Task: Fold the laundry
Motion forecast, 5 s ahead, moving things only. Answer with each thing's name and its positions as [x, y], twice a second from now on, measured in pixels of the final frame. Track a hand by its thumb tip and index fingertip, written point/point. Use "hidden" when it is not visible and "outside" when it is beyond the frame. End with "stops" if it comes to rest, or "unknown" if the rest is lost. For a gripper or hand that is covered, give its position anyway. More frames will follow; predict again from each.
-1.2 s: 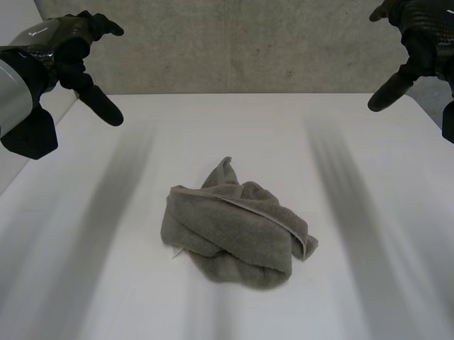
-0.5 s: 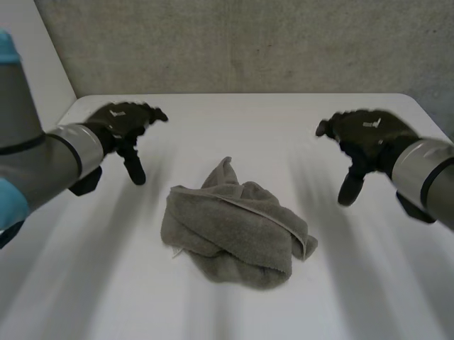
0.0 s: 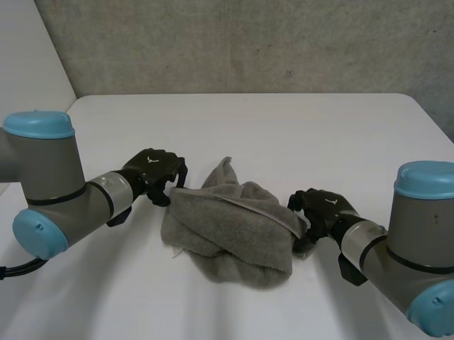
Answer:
grey towel: [235, 228] [237, 79] [226, 159] [230, 194] [240, 201] [240, 202] [240, 201] [240, 200] [233, 198] [220, 203] [220, 217]
left robot hand: [167, 203]/[179, 188] outside [141, 250]/[150, 237] [134, 244]/[149, 217] [126, 237]/[148, 193] [126, 231]/[147, 190] [129, 220]/[146, 187] [131, 208]/[142, 188] [110, 209]/[119, 195] [67, 234]/[78, 220] [49, 247]/[61, 233]
right robot hand: [297, 249]/[290, 210] outside [312, 231]/[292, 208] [328, 232]/[310, 209] [348, 233]/[331, 210] [347, 236]/[330, 214] [345, 239]/[329, 217] [344, 239]/[328, 218] [347, 232]/[331, 211] [353, 223]/[336, 204] [352, 220]/[334, 207]

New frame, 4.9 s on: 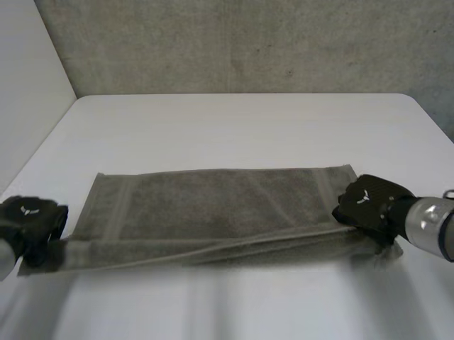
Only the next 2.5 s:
grey towel: [219, 220] [228, 205] [233, 201] stops
left robot hand: [41, 258]/[54, 243] [82, 202]/[89, 191] [101, 184]/[110, 148] [99, 176]/[108, 125] [98, 175]/[107, 126] [99, 189]/[111, 150]
right robot hand: [354, 228]/[336, 215] [344, 190]/[327, 174] [343, 175]/[315, 146] [344, 168]/[314, 133] [353, 176]/[325, 135] [353, 198]/[334, 169]

